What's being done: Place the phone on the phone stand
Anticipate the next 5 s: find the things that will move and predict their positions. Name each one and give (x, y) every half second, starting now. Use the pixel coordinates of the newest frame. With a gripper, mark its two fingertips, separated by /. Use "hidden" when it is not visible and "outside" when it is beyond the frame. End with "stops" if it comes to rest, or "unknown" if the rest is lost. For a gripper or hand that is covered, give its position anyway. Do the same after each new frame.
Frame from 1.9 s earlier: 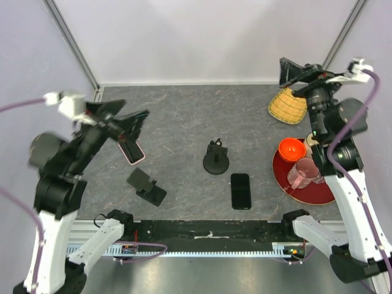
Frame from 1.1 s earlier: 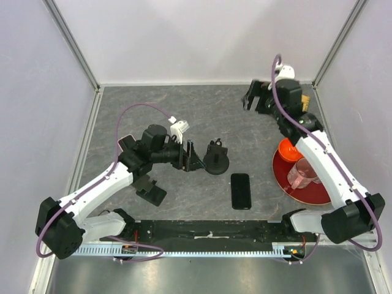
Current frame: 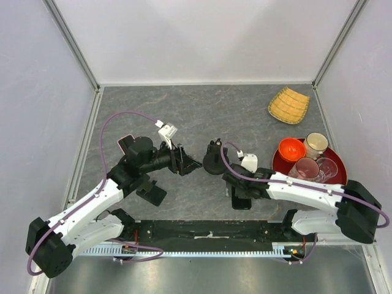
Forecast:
black phone: (241, 191) (241, 191) (243, 191) (244, 184) (243, 172) (244, 162) (248, 159) (247, 159) (239, 162) (219, 166) (201, 182)
robot's left gripper: (193, 158)/(201, 164) (186, 159)/(196, 165) (186, 160)/(195, 166) (186, 161)/(196, 166) (203, 156)/(210, 161) (224, 145)/(234, 149) (227, 149)/(239, 154) (234, 151)/(244, 158) (242, 153)/(243, 154) (217, 160)/(217, 160) (199, 178)/(199, 178)
robot's right gripper: (231, 192)/(252, 192) (230, 194)/(251, 196) (234, 193)/(248, 196) (244, 177)/(259, 182) (247, 167)/(260, 164) (236, 171)/(249, 164) (240, 166)/(253, 161) (238, 168)/(251, 162) (234, 168)/(248, 163) (224, 177)/(242, 167) (218, 188)/(230, 170)

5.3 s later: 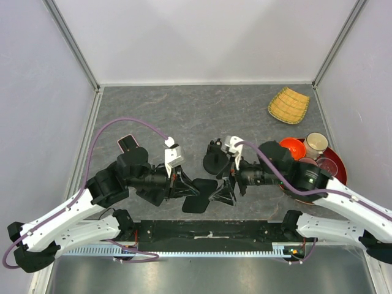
black phone: (200, 195) (200, 203) (206, 198) (236, 169) (245, 157) (237, 159) (227, 163) (219, 167) (212, 172) stops
black round-base phone stand: (216, 158) (216, 158) (216, 158) (216, 158) (216, 158) (216, 159) (217, 161) (219, 165) (221, 172) (221, 175) (220, 176)
robot's left gripper: (199, 191)/(199, 191) (201, 198)/(201, 198) (203, 188)/(203, 195) (203, 151)/(210, 156) (207, 147)/(213, 150) (208, 148)/(211, 149) (208, 148)/(208, 148) (212, 154)/(212, 154) (214, 160)/(214, 160) (214, 161)/(214, 161) (212, 163)/(212, 163)
robot's right gripper: (210, 196)/(216, 178) (204, 202)/(203, 194) (207, 194)/(208, 192) (254, 157)/(256, 156) (243, 157)/(245, 156) (240, 156)/(242, 155) (232, 160)/(233, 158) (216, 168)/(217, 166) (212, 171)/(212, 168) stops

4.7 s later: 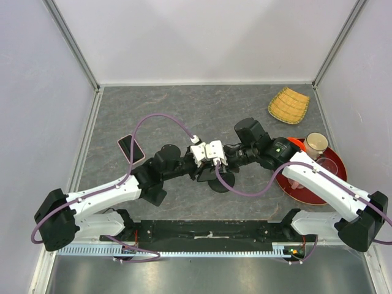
black phone: (211, 173) (211, 169) (211, 158) (210, 155) (209, 154) (209, 151) (212, 148) (215, 146) (215, 146) (219, 141) (230, 129)
black round-base phone stand: (220, 176) (218, 174) (212, 167) (212, 164) (213, 164) (213, 163) (217, 160) (220, 158) (220, 158) (224, 154) (234, 145)
robot's left gripper: (212, 163)/(212, 163) (209, 158)/(209, 158) (200, 152)/(200, 152) (197, 152)/(197, 152) (198, 154)/(198, 154) (186, 159)/(191, 160) (173, 153)/(182, 156) (177, 158)/(186, 161) (177, 157)/(186, 160) (179, 160)/(187, 163) (178, 161)/(185, 165)
robot's right gripper: (211, 169)/(211, 167) (213, 166)/(213, 163) (214, 157)/(215, 155) (211, 153)/(213, 152) (210, 154)/(212, 152) (206, 158)/(207, 157) (217, 145)/(220, 144) (222, 147)/(238, 138) (218, 142)/(234, 133) (216, 139)/(219, 137) (232, 123)/(233, 123)

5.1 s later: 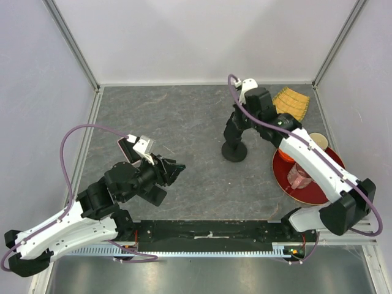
black phone: (232, 128) (254, 104) (248, 99) stops
black round-base phone stand: (235, 145) (256, 121) (251, 114) stops
black folding phone stand: (147, 187) (147, 187) (147, 187) (147, 187) (147, 187) (147, 187) (148, 186) (159, 178) (202, 156) (259, 138) (257, 144)
robot's left gripper: (177, 161)/(185, 165) (177, 161)/(185, 165) (179, 162)/(186, 166) (151, 161)/(166, 163) (144, 169)/(154, 169) (136, 166)/(143, 169) (146, 168)/(153, 172) (147, 168)/(155, 172) (151, 168)/(158, 173) stops
robot's right gripper: (237, 118)/(238, 118) (259, 93)/(259, 93) (254, 88)/(255, 88) (244, 82)/(266, 79) (184, 135)/(196, 124) (152, 183)/(152, 174) (145, 180)/(144, 173) (144, 183)/(144, 183) (209, 136)/(209, 136) (259, 134)/(259, 134) (259, 141)/(259, 141)

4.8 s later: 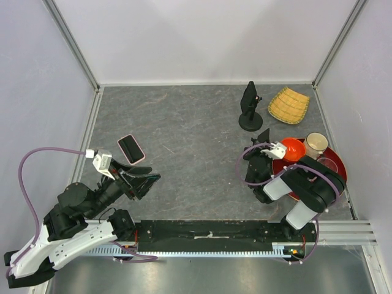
robot's left gripper: (153, 168)/(160, 173) (154, 168)/(161, 174) (154, 168)/(161, 174) (156, 160)/(171, 161) (133, 146)/(151, 139) (127, 151)/(144, 142) (134, 147)/(149, 140) (133, 147)/(150, 140) (121, 151)/(139, 145) (123, 152)/(140, 147) (123, 155)/(139, 148)
robot's right gripper: (259, 141)/(259, 141) (258, 140)/(258, 140) (255, 140)/(255, 140) (247, 144)/(262, 150) (248, 136)/(264, 142) (250, 141)/(267, 146) (254, 141)/(259, 142) (250, 138)/(263, 139) (247, 139)/(264, 139) stops

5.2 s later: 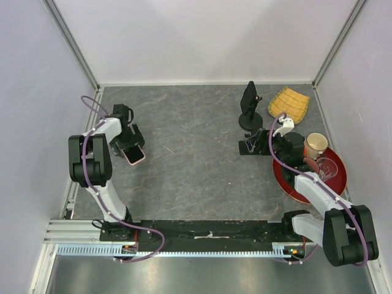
phone in pink case: (131, 149) (131, 149) (138, 149) (150, 150) (156, 150) (157, 152) (157, 153) (158, 153) (226, 120) (250, 127) (257, 132)
robot's left gripper: (124, 156)/(140, 148) (127, 156)/(139, 149) (135, 158)/(147, 150) (150, 151)/(158, 140) (157, 158)/(160, 144) (160, 160)/(159, 145) (161, 161)/(157, 145) (161, 161)/(158, 145) (163, 153)/(165, 139) (162, 136)/(171, 132) (161, 141)/(171, 139)
robot's right gripper: (246, 140)/(262, 140) (258, 134)/(276, 139) (248, 129)/(269, 129) (175, 165)/(191, 157) (164, 163)/(178, 156) (161, 164)/(174, 158) (158, 160)/(167, 156) (164, 156)/(165, 155) (229, 122)/(230, 122) (263, 128)/(265, 128) (262, 133)/(264, 133)

